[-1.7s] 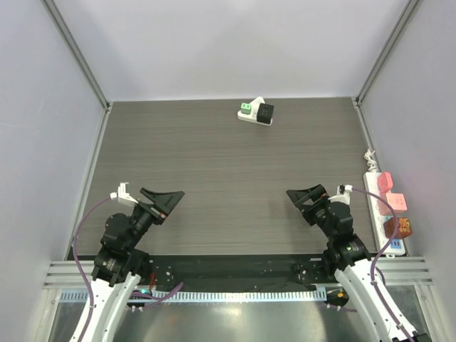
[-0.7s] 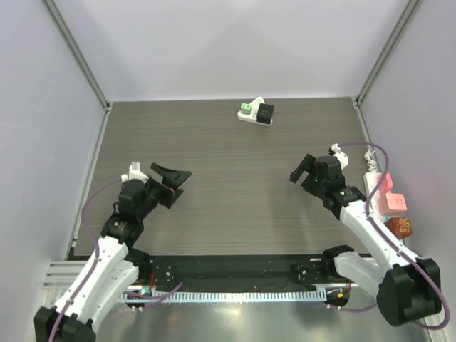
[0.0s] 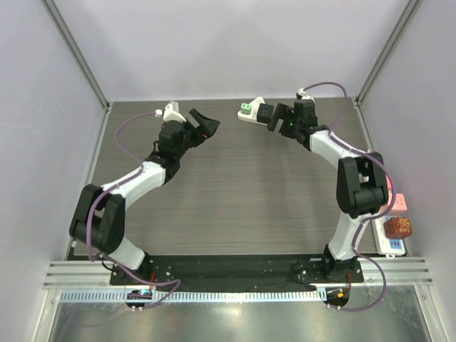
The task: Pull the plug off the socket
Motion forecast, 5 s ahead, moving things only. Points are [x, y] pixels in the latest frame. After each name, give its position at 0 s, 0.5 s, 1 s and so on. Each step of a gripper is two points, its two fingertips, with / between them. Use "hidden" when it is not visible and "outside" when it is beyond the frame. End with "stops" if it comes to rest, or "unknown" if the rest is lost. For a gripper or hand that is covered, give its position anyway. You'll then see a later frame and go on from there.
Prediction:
white triangular socket: [255, 113] [255, 111] [254, 110] [254, 109] [253, 110] [254, 125] [253, 158] [247, 187] [245, 192] stops
small green plug: [246, 108] [245, 106] [245, 105] [245, 104] [244, 106] [245, 121] [244, 156] [239, 187] [235, 193] [236, 194] hidden
black cube plug: [265, 113] [264, 112] [263, 110] [262, 110] [262, 110] [264, 126] [264, 160] [259, 190] [258, 197] stops
robot's left gripper: [203, 132]/[218, 122] [208, 134]/[224, 127] [209, 133]/[225, 127] [208, 133]/[224, 129] [206, 129]/[222, 125] [206, 130]/[222, 127] [214, 135]/[231, 135] [224, 158]/[243, 161] [203, 171]/[225, 173] [211, 186]/[232, 190] [218, 187]/[240, 192]
robot's right gripper: [268, 126]/[288, 132] [259, 111]/[278, 116] [255, 107]/[274, 113] [252, 106]/[271, 112] [255, 107]/[269, 111] [255, 116]/[270, 118] [261, 156]/[278, 157] [256, 189]/[273, 191] [249, 190]/[272, 193] [280, 167]/[305, 174] [280, 166]/[298, 171]

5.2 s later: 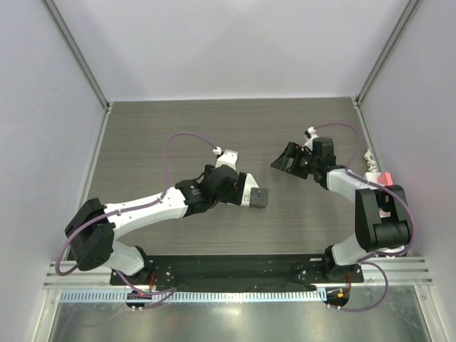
black cube plug: [259, 197] [259, 197] [258, 197] [257, 198] [254, 200] [253, 199] [251, 199] [250, 199] [249, 200] [251, 198] [251, 194]
robot's left gripper: [219, 187]/[241, 193] [222, 191]/[242, 197] [226, 188]/[244, 194] [228, 188]/[242, 193] [229, 190]/[238, 194] [227, 190]/[237, 193] [225, 190]/[235, 193] [223, 190]/[234, 193] [223, 190]/[233, 192] [223, 191]/[233, 194] [229, 179]/[240, 181]
robot's right gripper: [272, 165]/[286, 170] [264, 169]/[272, 175] [260, 171]/[267, 176] [258, 175]/[264, 179] [252, 179]/[257, 183] [247, 180]/[251, 184] [243, 184]/[247, 186] [242, 184]/[246, 186] [242, 183]/[245, 185] [244, 184]/[249, 184] [246, 178]/[251, 179]

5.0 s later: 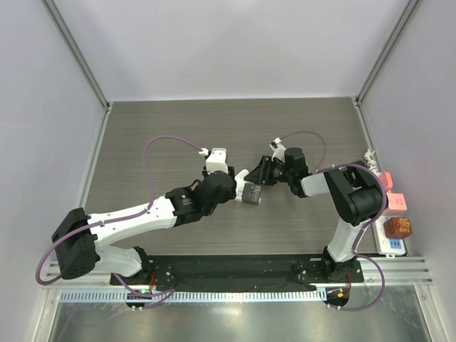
robot's left gripper: [225, 181]/[235, 182] [187, 197]/[198, 195] [185, 206]/[195, 206] [188, 204]/[198, 204] [182, 202]/[201, 202] [213, 185]/[237, 192] [233, 186]/[257, 196] [239, 186]/[261, 197] [244, 188]/[260, 196] [241, 190]/[256, 197] [236, 191]/[251, 197]

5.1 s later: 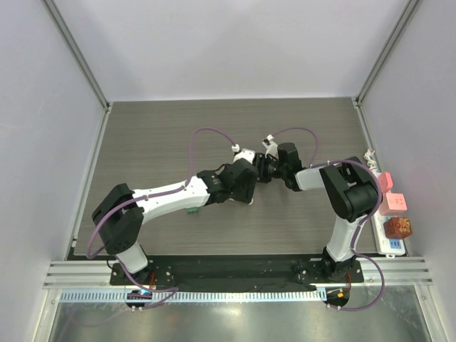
white triangular socket: [234, 187] [236, 185] [235, 186] [235, 186] [234, 185] [236, 188] [234, 188] [226, 181] [229, 182] hidden hidden
robot's left gripper: [236, 190]/[251, 194] [237, 186]/[252, 187] [235, 189]/[250, 191] [235, 189]/[250, 191] [234, 184]/[247, 182] [235, 187]/[249, 186] [236, 191]/[250, 197] [229, 183]/[242, 190] [234, 186]/[247, 194] [239, 188]/[252, 196] [239, 188]/[252, 195]

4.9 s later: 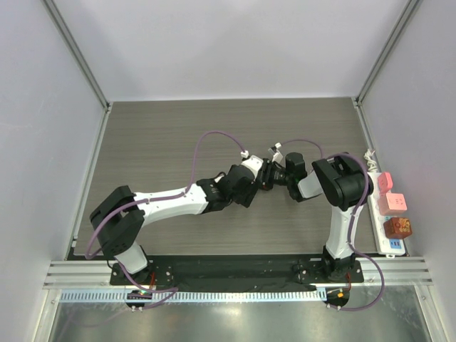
black cube plug: [244, 195] [246, 187] [241, 189] [239, 175] [222, 199] [208, 201] [210, 199] hidden hidden hidden hidden
robot's left gripper: [239, 188]/[252, 196] [238, 184]/[252, 186] [232, 189]/[247, 194] [230, 175]/[244, 176] [213, 198]/[228, 199] [199, 199]/[215, 201] [207, 192]/[222, 195] [199, 190]/[215, 190] [195, 193]/[210, 191] stops

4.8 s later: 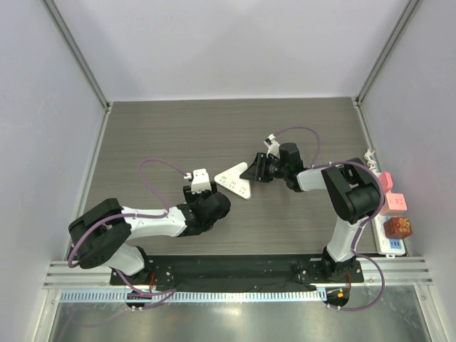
white triangular socket: [236, 180] [236, 180] [235, 179] [234, 177] [230, 132] [231, 120] stops
robot's left gripper: [196, 194]/[211, 192] [192, 197]/[215, 192] [193, 191]/[217, 186] [189, 202]/[213, 198] [187, 205]/[209, 201] [189, 206]/[212, 204] [194, 209]/[218, 210] [201, 211]/[225, 217] [199, 210]/[224, 216] [197, 211]/[221, 216] [196, 211]/[220, 216]
robot's right gripper: [242, 177]/[247, 177] [242, 177]/[247, 177] [242, 177]/[247, 177] [242, 174]/[247, 175] [235, 132]/[241, 135] [233, 114]/[239, 118] [244, 122]/[261, 130] [339, 126]/[357, 139] [350, 146]/[374, 152] [361, 157]/[382, 160] [364, 161]/[372, 162]

